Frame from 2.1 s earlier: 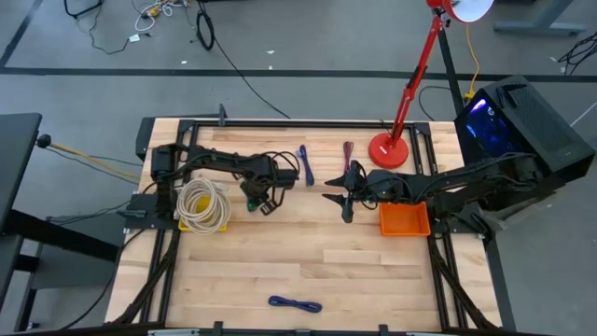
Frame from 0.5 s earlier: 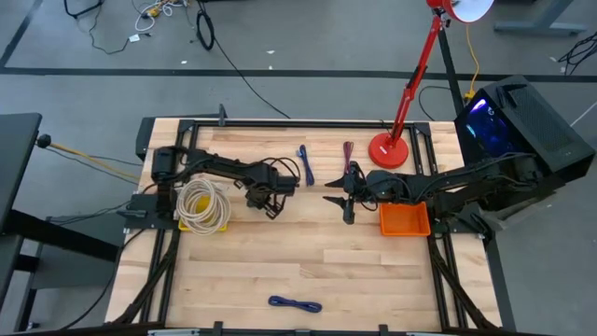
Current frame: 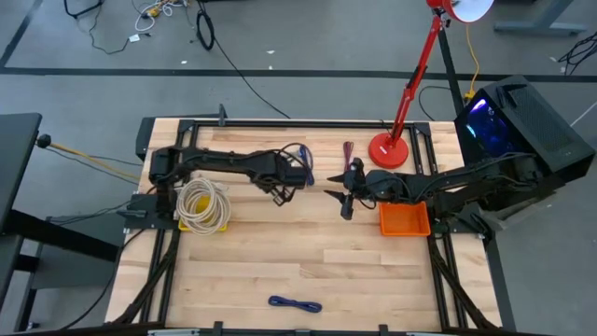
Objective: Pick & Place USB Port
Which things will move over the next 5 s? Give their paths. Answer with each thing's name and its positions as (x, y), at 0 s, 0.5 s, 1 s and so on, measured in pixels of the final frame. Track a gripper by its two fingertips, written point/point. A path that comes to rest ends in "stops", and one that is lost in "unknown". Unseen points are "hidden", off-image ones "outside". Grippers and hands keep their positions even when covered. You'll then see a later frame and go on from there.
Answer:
green bundled cable: hidden (304, 156) (311, 167) (322, 175) (328, 177) (335, 178) (364, 186) (394, 194) (410, 200) hidden hidden
robot's left gripper: (265, 183)/(265, 183) (287, 172)/(288, 172) (299, 183)/(299, 183) (306, 184)/(306, 184) (312, 188)/(312, 188) (305, 174)/(308, 180) (275, 161)/(282, 169) (267, 160)/(274, 168) stops
robot's right gripper: (325, 191)/(328, 180) (319, 182)/(321, 172) (321, 176)/(322, 165) (325, 178)/(325, 167) (325, 171)/(325, 171) (334, 166)/(334, 166) (369, 174)/(369, 174) (383, 187)/(383, 187) (400, 192)/(400, 192) (410, 207)/(410, 207) (409, 207)/(409, 207)

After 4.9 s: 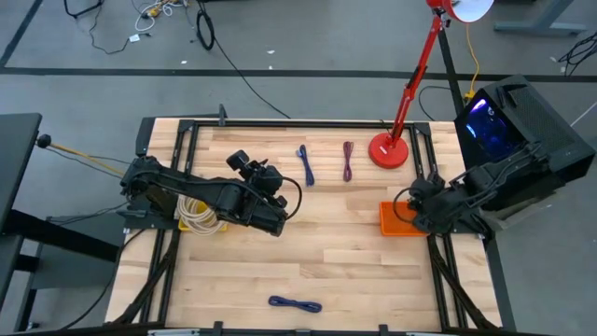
blue bundled cable: (306, 165) (306, 165) (306, 165) hidden (306, 165) (306, 165) (306, 165) (304, 164) (313, 165) (324, 170) (336, 194)
robot's left gripper: (267, 160)/(274, 168) (267, 162)/(274, 170) (268, 161)/(274, 169) (288, 159)/(294, 167) (303, 156)/(309, 162) (304, 171)/(312, 176) (307, 171)/(317, 176) (305, 178)/(306, 178) (303, 166)/(304, 167) (309, 178)/(310, 179) (323, 198)/(324, 200)
robot's right gripper: (409, 206)/(409, 206) (403, 213)/(405, 210) (394, 208)/(397, 201) (363, 208)/(364, 200) (355, 227)/(355, 220) (359, 231)/(359, 223) (360, 234)/(360, 227) (360, 232)/(361, 225) (362, 220)/(364, 213) (365, 198)/(369, 192) (353, 225)/(353, 217)

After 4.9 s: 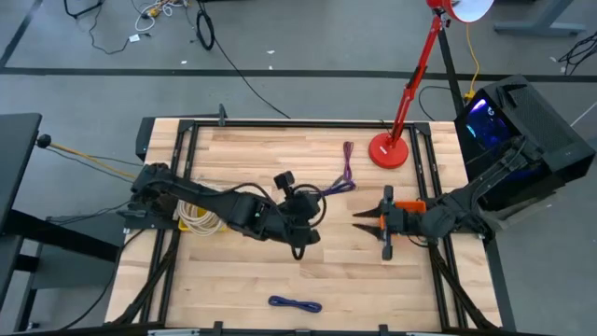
blue bundled cable: (333, 190) (344, 201) (346, 203) (345, 203) (348, 199) (349, 203) (350, 201) (351, 197) (362, 196) (380, 197) (398, 198)
robot's left gripper: (319, 195)/(319, 196) (331, 204)/(332, 205) (341, 210)/(341, 212) (342, 207)/(342, 208) (339, 203)/(339, 205) (341, 208)/(341, 209) (341, 203)/(342, 208) (336, 192)/(340, 203) (311, 171)/(318, 185) (290, 165)/(297, 177) (287, 166)/(294, 178)
robot's right gripper: (353, 223)/(353, 215) (353, 228)/(353, 219) (352, 223)/(352, 209) (349, 215)/(350, 202) (348, 209)/(350, 196) (348, 208)/(349, 197) (348, 205)/(348, 205) (348, 200)/(348, 200) (358, 192)/(359, 192) (375, 190)/(375, 190) (397, 189)/(397, 188)

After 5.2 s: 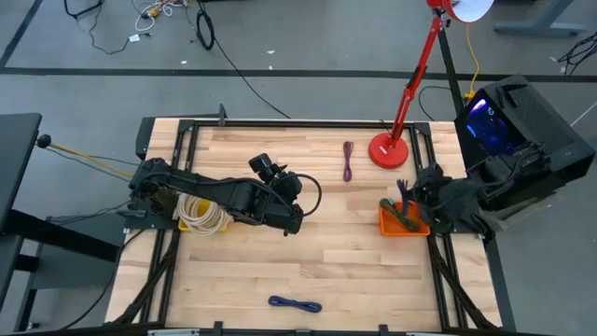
blue bundled cable: (406, 199) (409, 207) (402, 215) (395, 219) stops
robot's right gripper: (403, 196)/(404, 195) (409, 207)/(409, 207) (404, 218)/(405, 215) (397, 212)/(399, 205) (373, 182)/(376, 176) (354, 157)/(358, 152) (345, 158)/(351, 151) (342, 161)/(350, 153) (347, 168)/(355, 160) (349, 168)/(356, 161) (341, 171)/(348, 165)

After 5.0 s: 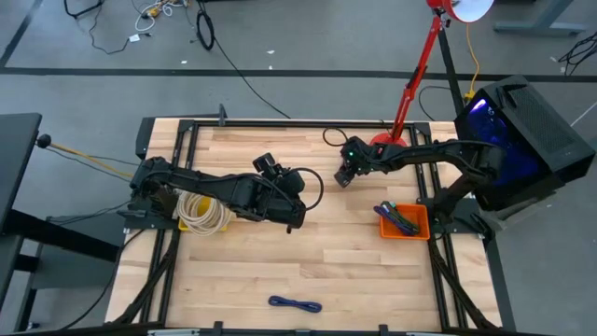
maroon bundled cable: hidden hidden (340, 160) (334, 164) (349, 164) (368, 184) (382, 201) (389, 208) (390, 211) (391, 215) (391, 218)
robot's right gripper: (341, 171)/(348, 165) (340, 173)/(348, 167) (340, 178)/(347, 172) (345, 176)/(345, 176) (362, 172)/(362, 172) (388, 194)/(388, 193) (404, 211)/(404, 210) (412, 218)/(412, 217) (412, 222)/(412, 222) stops

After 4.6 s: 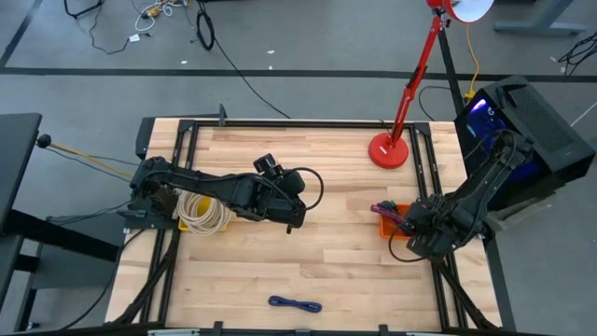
blue bundled cable: (295, 304) (295, 304) (295, 304) (295, 304) (295, 304) (295, 304) (295, 304) (295, 304) (295, 304) (295, 304) (299, 290)
robot's left gripper: (290, 171)/(297, 183) (290, 171)/(297, 183) (290, 171)/(297, 183) (290, 171)/(297, 183) (290, 171)/(297, 183) (290, 171)/(297, 184) (295, 213)/(297, 226) (288, 285)/(286, 299) (286, 297)/(286, 311) (285, 296)/(285, 309) (287, 296)/(287, 297)
robot's right gripper: (412, 225)/(412, 224) (412, 226)/(413, 226) (416, 230)/(416, 230) (416, 232)/(417, 229) (415, 234)/(418, 226) (411, 229)/(413, 222) (375, 240)/(374, 227) (372, 237)/(372, 223) (371, 239)/(371, 226) stops

